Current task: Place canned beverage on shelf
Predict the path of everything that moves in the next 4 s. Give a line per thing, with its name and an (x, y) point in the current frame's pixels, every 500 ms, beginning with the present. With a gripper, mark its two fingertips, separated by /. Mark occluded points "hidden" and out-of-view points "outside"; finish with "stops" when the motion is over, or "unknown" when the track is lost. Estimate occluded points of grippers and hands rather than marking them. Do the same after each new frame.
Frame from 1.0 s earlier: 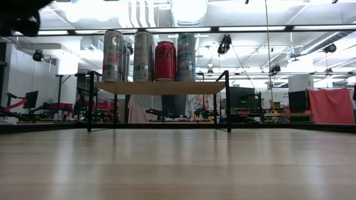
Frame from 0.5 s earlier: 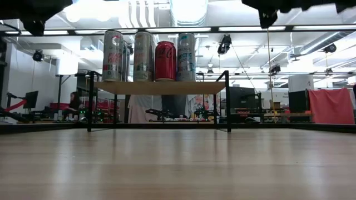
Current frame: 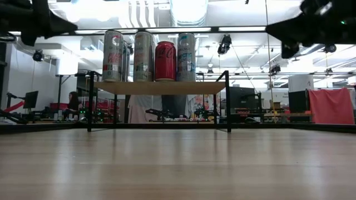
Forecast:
robot's left gripper: (77, 26)/(77, 26) (76, 45)/(76, 45) stops
robot's right gripper: (265, 24)/(265, 24) (283, 39)/(283, 39) (276, 55)/(276, 55) stops

